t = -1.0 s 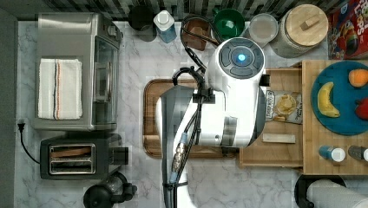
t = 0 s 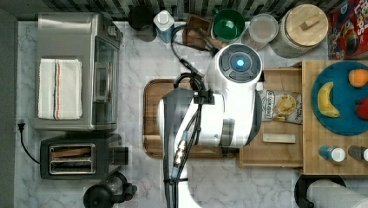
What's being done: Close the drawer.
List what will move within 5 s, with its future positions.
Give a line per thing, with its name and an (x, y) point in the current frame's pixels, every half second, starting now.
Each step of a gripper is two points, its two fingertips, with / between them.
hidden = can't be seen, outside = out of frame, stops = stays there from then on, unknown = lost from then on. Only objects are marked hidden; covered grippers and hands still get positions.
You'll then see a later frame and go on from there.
wooden drawer with black handle: (273, 117) (273, 117) (273, 117) (273, 117) (273, 117) (274, 117) (279, 117) (286, 117) (298, 117) (323, 117) (331, 117)
bag of potato chips: (278, 106) (278, 106) (278, 106) (278, 106) (278, 106) (279, 106) (284, 106) (291, 106) (304, 106) hidden hidden
pale rectangular block: (279, 138) (279, 138) (279, 138) (279, 138) (279, 138) (280, 138) (285, 138) (291, 138) (304, 138) hidden hidden
gripper: (220, 103)/(202, 92) (208, 104)/(182, 98) (189, 105)/(172, 103) (185, 113)/(181, 113) (192, 117)/(188, 117) (207, 118)/(202, 118) (228, 114)/(224, 114) (235, 116)/(231, 116) (250, 112)/(246, 113) (277, 112)/(272, 112) (285, 112)/(280, 112)

